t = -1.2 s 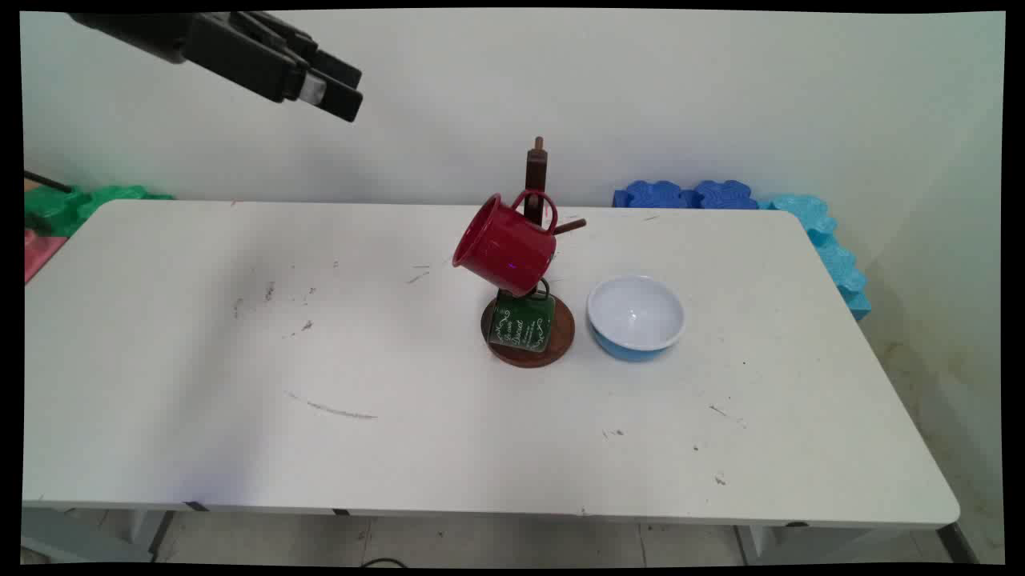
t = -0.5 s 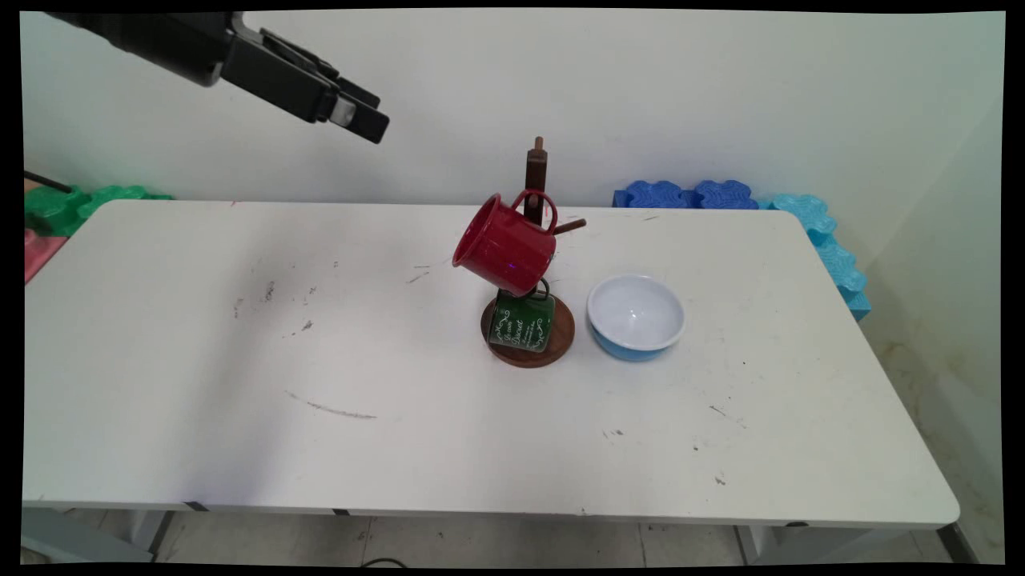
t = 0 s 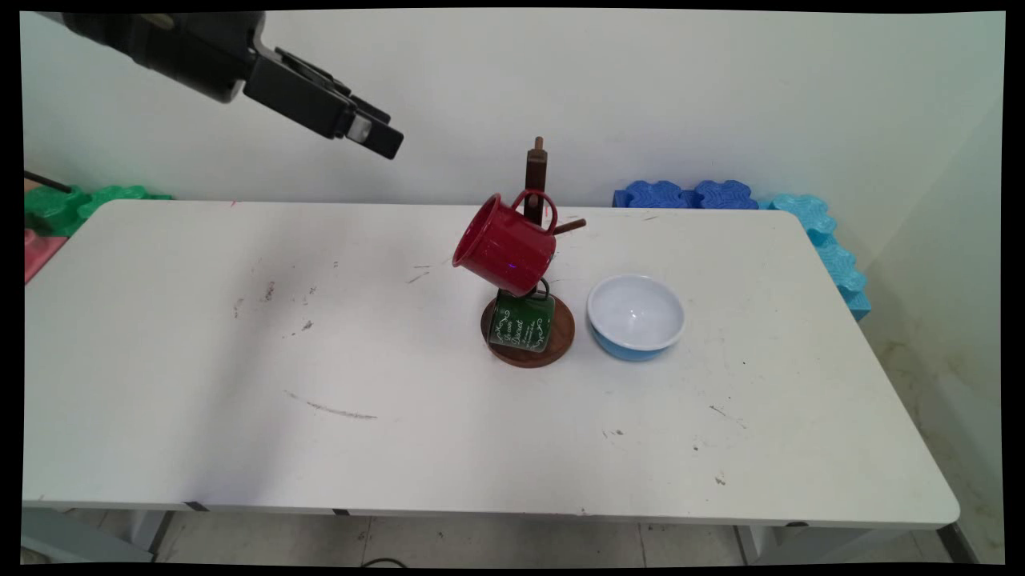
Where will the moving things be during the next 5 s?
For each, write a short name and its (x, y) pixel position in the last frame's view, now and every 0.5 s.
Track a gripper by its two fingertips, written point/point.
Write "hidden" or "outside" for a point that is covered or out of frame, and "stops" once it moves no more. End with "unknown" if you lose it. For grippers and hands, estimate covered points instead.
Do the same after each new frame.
black robot gripper: (399, 147)/(388, 122) (415, 187)/(401, 159) (438, 219)/(420, 189) (471, 242)/(451, 209) (495, 257)/(474, 222) (516, 269)/(493, 234) (525, 274)/(506, 248) (527, 274)/(516, 259) stops

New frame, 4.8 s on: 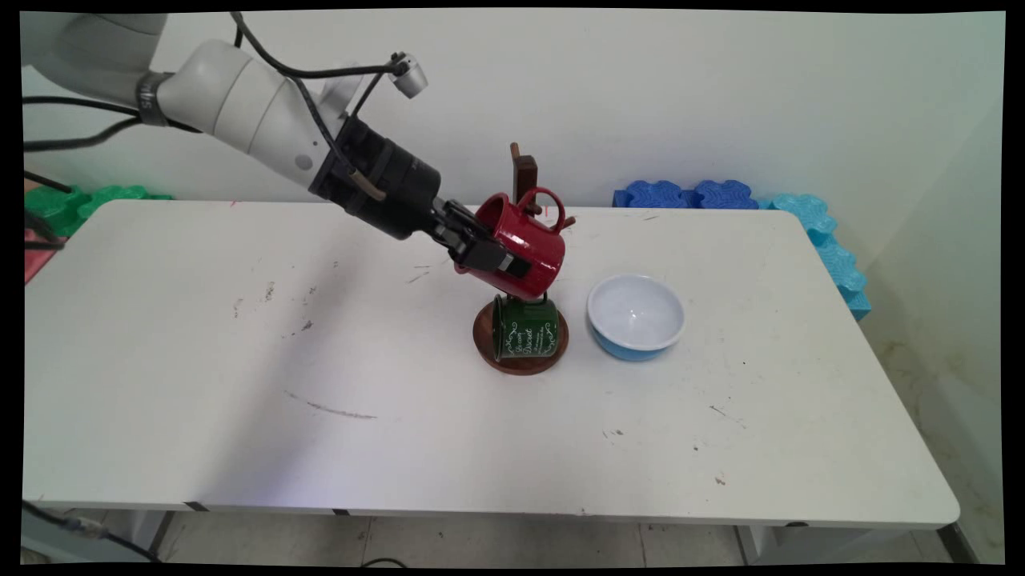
red mug: (512, 246) (515, 249) (504, 252) (483, 257) (461, 262) (413, 258) (380, 257) (359, 256) (359, 255) (366, 262) (370, 274)
black robot gripper: (528, 270)/(520, 261) (527, 276)/(520, 265) (513, 282)/(507, 270) (488, 288)/(483, 276) (463, 294)/(458, 282) (415, 288)/(412, 277) (380, 289)/(378, 278) (357, 288)/(357, 278) (357, 286)/(357, 276) (363, 292)/(363, 282) (365, 304)/(367, 295)

